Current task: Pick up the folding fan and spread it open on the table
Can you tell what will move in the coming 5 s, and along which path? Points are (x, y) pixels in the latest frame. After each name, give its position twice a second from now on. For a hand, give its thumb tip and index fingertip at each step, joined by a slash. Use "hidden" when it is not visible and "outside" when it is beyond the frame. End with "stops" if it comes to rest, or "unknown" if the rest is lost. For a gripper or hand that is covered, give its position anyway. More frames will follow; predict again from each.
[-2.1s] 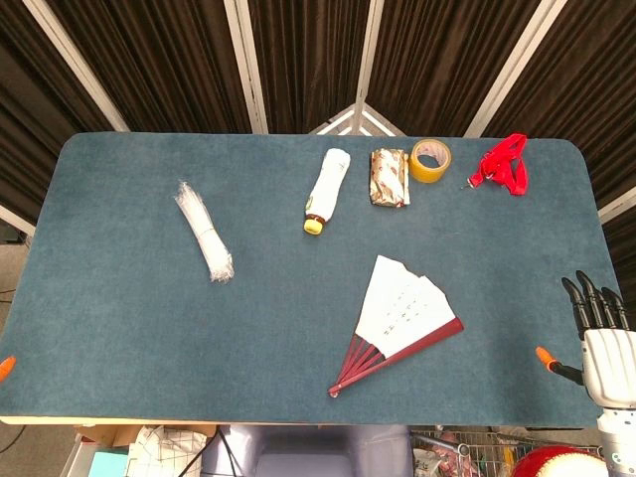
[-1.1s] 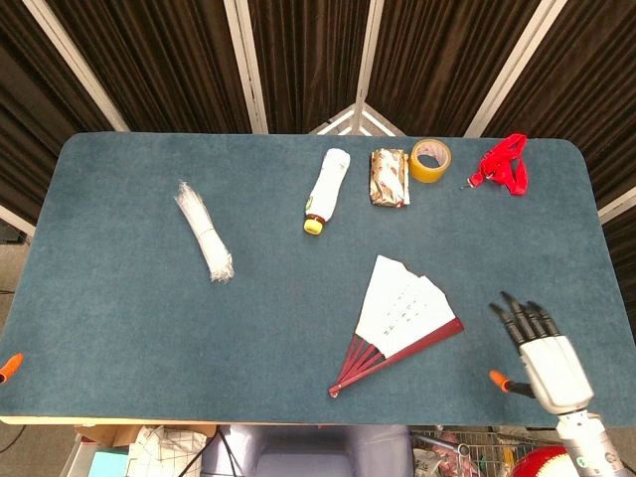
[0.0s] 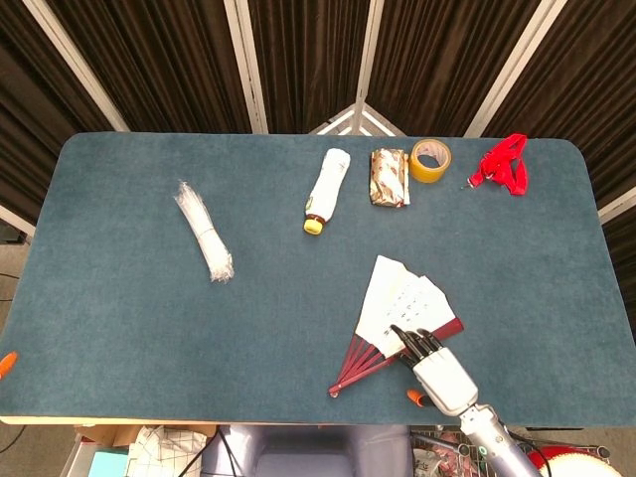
white folding fan with dark red ribs: (397, 318) (398, 318) (399, 320) (403, 321) (405, 312) (401, 295) (384, 268) (349, 259) (276, 294) (232, 307) (225, 307)
left robot hand: (15, 353)/(0, 283) (15, 351)/(0, 282) (16, 351)/(0, 281) (17, 351)/(0, 281) (20, 352)/(0, 281) (22, 352)/(0, 281) (21, 351)/(0, 280) (22, 349)/(0, 279) (26, 344)/(0, 275) (76, 337)/(57, 273) (128, 330)/(122, 271)
right robot hand: (407, 392)/(399, 355) (399, 378)/(391, 352) (390, 373)/(384, 356) (390, 373)/(383, 358) (395, 354)/(391, 342) (394, 315)/(394, 306) (372, 255)/(381, 250) (334, 253)/(344, 248) (262, 288)/(272, 283) (227, 307)/(238, 301) (222, 312)/(234, 306)

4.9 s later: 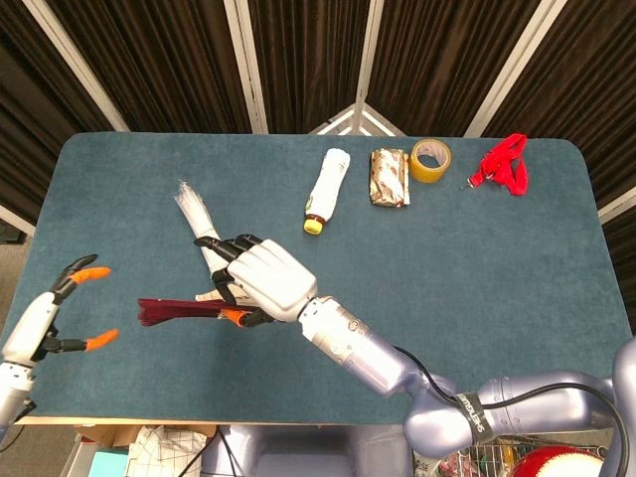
white folding fan with dark red ribs: (226, 307) (225, 307) (225, 307) (230, 309) (248, 308) (254, 301) (260, 284) (360, 263) (381, 261) (385, 267) (375, 277)
left robot hand: (117, 331)/(109, 270) (169, 325)/(172, 274) (208, 323)/(210, 277) (226, 321)/(223, 284) (223, 313)/(219, 296) (211, 302)/(200, 290) (202, 301)/(191, 292) (199, 295)/(187, 288) (201, 294)/(193, 282) (189, 305)/(193, 270) (164, 320)/(163, 257)
right robot hand: (222, 311)/(234, 305) (222, 315)/(234, 308) (223, 315)/(235, 308) (228, 316)/(240, 309) (243, 306)/(255, 300) (270, 293)/(281, 289) (314, 285)/(317, 275) (345, 257)/(357, 253) (364, 248)/(376, 245) (369, 249)/(381, 246) (359, 265)/(372, 261)

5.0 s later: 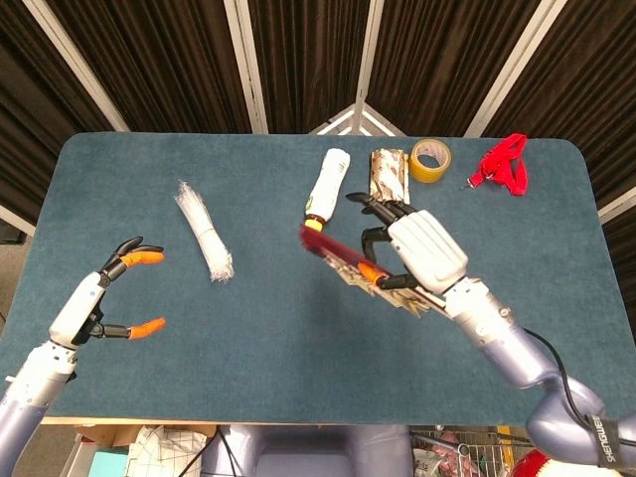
white folding fan with dark red ribs: (375, 277) (321, 305) (281, 319) (274, 317) (276, 316) (281, 311) (273, 305) (289, 297) (307, 295) (313, 277) (329, 260)
left robot hand: (164, 320)/(163, 257) (199, 318)/(202, 255) (231, 318)/(238, 260) (257, 330)/(267, 275) (265, 330)/(259, 290) (249, 315)/(240, 298) (228, 311)/(223, 301) (223, 304)/(212, 295) (231, 298)/(217, 288) (248, 293)/(236, 285) (267, 288)/(261, 279)
right robot hand: (359, 265)/(372, 261) (305, 299)/(319, 295) (270, 321)/(283, 316) (263, 320)/(276, 315) (265, 317)/(279, 312) (278, 310)/(292, 306) (294, 307)/(306, 301) (331, 287)/(342, 282) (361, 267)/(373, 262) (371, 254)/(384, 249) (377, 263)/(384, 256)

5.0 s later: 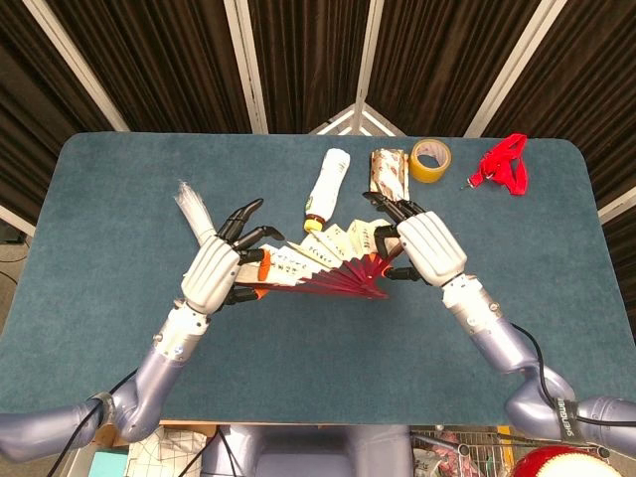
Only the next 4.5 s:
white folding fan with dark red ribs: (329, 260) (341, 246) (350, 249) (368, 245) (375, 240) (385, 249) (395, 249) (410, 269) (429, 296) (429, 296)
left robot hand: (267, 288)/(261, 279) (274, 283)/(271, 276) (271, 280)/(268, 273) (262, 279)/(258, 272) (264, 280)/(262, 272) (283, 281)/(287, 268) (280, 278)/(289, 265) (276, 280)/(317, 234) (245, 279)/(276, 228) (173, 280)/(191, 224)
right robot hand: (377, 263)/(384, 256) (397, 253)/(402, 246) (400, 260)/(406, 253) (422, 260)/(430, 253) (437, 256)/(444, 249) (445, 258)/(452, 250) (456, 260)/(463, 253) (478, 284)/(480, 275) (519, 323)/(501, 275) (543, 313)/(535, 260)

